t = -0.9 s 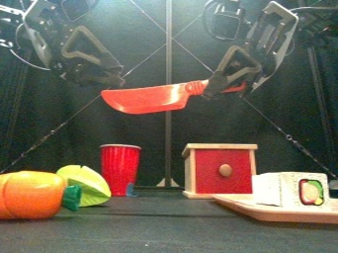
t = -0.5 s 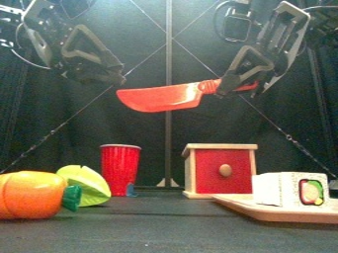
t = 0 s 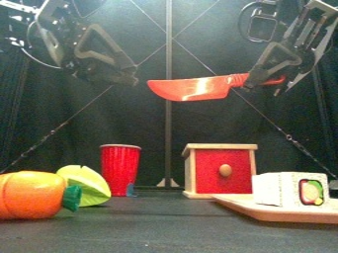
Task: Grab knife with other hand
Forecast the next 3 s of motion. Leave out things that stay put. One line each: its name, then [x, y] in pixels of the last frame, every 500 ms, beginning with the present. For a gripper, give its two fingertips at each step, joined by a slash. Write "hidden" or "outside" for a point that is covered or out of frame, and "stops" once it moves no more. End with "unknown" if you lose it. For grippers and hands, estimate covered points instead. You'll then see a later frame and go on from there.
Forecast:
red toy knife: [210, 87] [212, 89] [213, 90] [213, 91] [214, 92] [215, 93] [216, 94]
left gripper: [137, 68]/[137, 82] [157, 72]/[154, 82] [160, 80]/[156, 90] [154, 73]/[152, 86] [158, 77]/[156, 88] [164, 85]/[162, 92] [171, 93]/[168, 96]

